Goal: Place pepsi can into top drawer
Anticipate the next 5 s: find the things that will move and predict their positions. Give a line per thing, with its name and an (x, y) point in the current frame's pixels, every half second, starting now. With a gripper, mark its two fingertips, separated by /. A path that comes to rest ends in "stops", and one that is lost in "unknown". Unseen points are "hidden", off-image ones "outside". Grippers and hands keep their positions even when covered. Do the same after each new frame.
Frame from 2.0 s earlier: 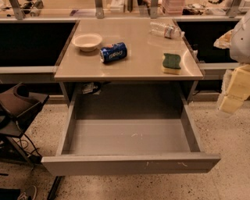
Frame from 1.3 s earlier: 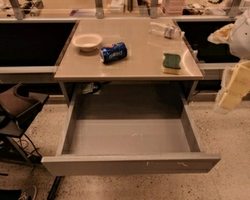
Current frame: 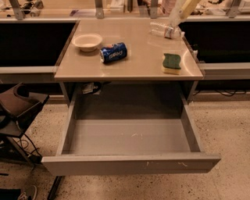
yellow robot gripper: (172, 26)/(172, 2) (163, 33)/(163, 5) (154, 39)/(154, 8) (155, 42)/(153, 12) (149, 43)/(147, 13) (141, 43)/(139, 11) (132, 43)/(131, 10) (129, 54)/(127, 20) (129, 58)/(127, 26) (126, 62)/(122, 31) (122, 67)/(118, 36)

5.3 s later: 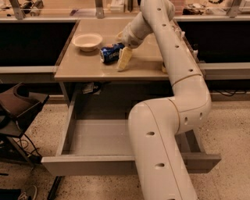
blue Pepsi can: (114, 53) (112, 54) (111, 56) (112, 42) (114, 24) (110, 37) (104, 37) (96, 32) (82, 21) (71, 11) hidden
yellow robot gripper: (120, 70)/(116, 40) (118, 68)/(114, 44) (117, 67)/(113, 48) (118, 52)/(114, 35) (119, 36)/(116, 19) (113, 47)/(113, 30) (107, 48)/(107, 30) (100, 43)/(100, 26) (86, 32)/(88, 15) (74, 22)/(78, 5) outside

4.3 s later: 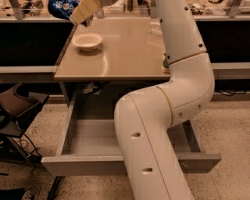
blue Pepsi can: (71, 11) hidden hidden hidden (76, 0) (80, 0) (83, 1) (86, 3) (90, 10) (94, 17) (106, 38)
yellow robot gripper: (74, 22)/(78, 5) outside outside outside outside outside outside (76, 3)/(101, 2) (80, 13)/(105, 9) (84, 22)/(109, 16) (96, 44)/(120, 36)

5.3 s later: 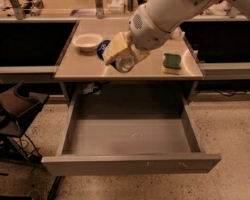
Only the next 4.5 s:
blue Pepsi can: (116, 57) (120, 64) (130, 87) (138, 108) (142, 118) (144, 120) (146, 122) (146, 122) (148, 123) (149, 123)
yellow robot gripper: (107, 62)/(129, 53) (110, 70)/(131, 61) (120, 94)/(139, 85) (129, 113)/(146, 105) (133, 123)/(150, 116) (135, 125)/(152, 118) (137, 127)/(154, 120) (137, 127)/(155, 121) (138, 128)/(158, 122) (139, 128)/(160, 123)

